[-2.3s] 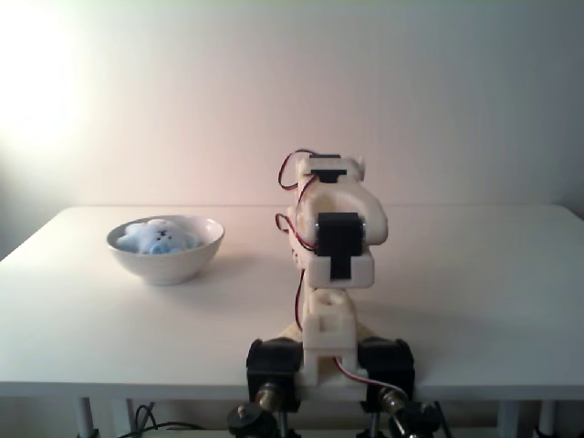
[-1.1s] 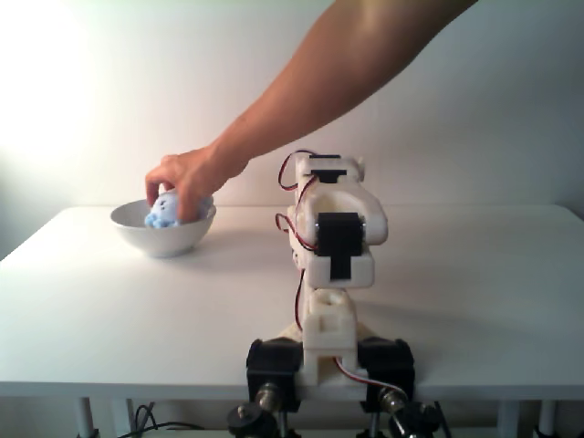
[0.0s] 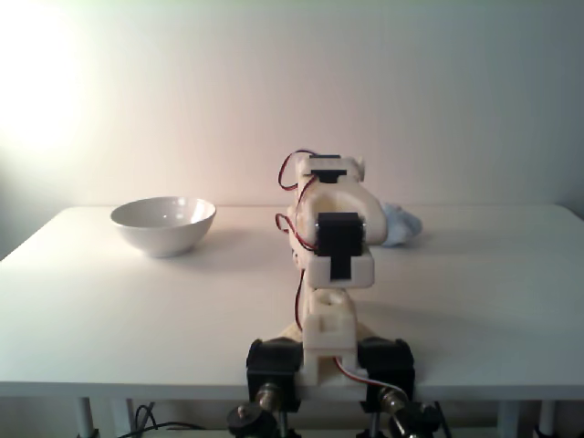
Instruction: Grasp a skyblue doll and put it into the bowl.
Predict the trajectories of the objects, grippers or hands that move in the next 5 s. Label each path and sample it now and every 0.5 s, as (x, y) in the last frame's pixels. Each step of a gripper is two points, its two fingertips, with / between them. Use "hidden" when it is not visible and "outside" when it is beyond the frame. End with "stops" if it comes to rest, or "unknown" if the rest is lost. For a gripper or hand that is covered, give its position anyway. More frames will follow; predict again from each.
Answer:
white robot gripper: (334, 294)/(321, 294) (334, 294)/(321, 294) (334, 294)/(321, 294) (337, 256)/(324, 256) (359, 218)/(333, 214) (393, 181)/(345, 170) (421, 166)/(354, 151) (420, 215)/(352, 194) (415, 239)/(349, 218) (414, 242)/(369, 233) (414, 232)/(392, 231)

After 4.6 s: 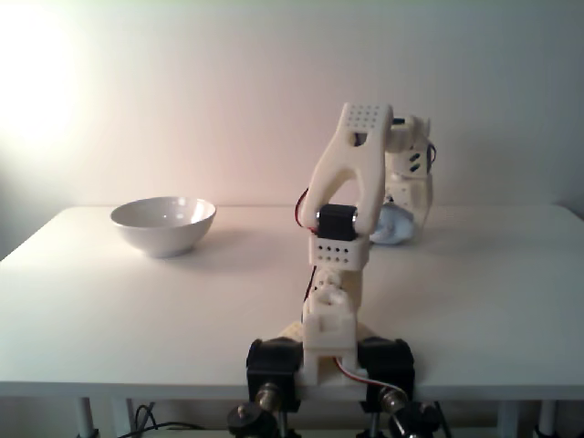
sky-blue plush doll: (390, 224) (400, 219) (407, 133) (327, 112) (247, 90) (180, 99) (161, 115) (145, 116) (141, 114) (154, 154) (170, 206)
white robot gripper: (414, 242)/(374, 235) (413, 230)/(397, 230) (421, 140)/(404, 140) (335, 115)/(319, 113) (250, 90)/(234, 86) (178, 96)/(162, 92) (154, 111)/(137, 108) (132, 111)/(111, 113) (126, 109)/(106, 113) (137, 104)/(103, 108) (150, 98)/(100, 103)

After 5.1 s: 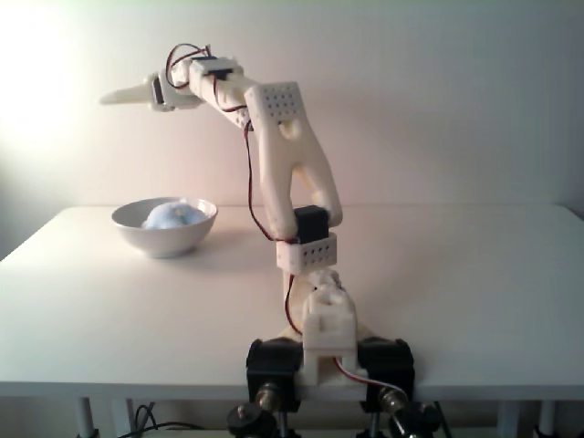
white robot gripper: (153, 97)/(99, 101) (211, 41)/(152, 42) outside outside (349, 66)/(294, 73) (346, 198)/(287, 201) (337, 265)/(282, 269) (336, 278)/(281, 281) (335, 288)/(281, 290) stops

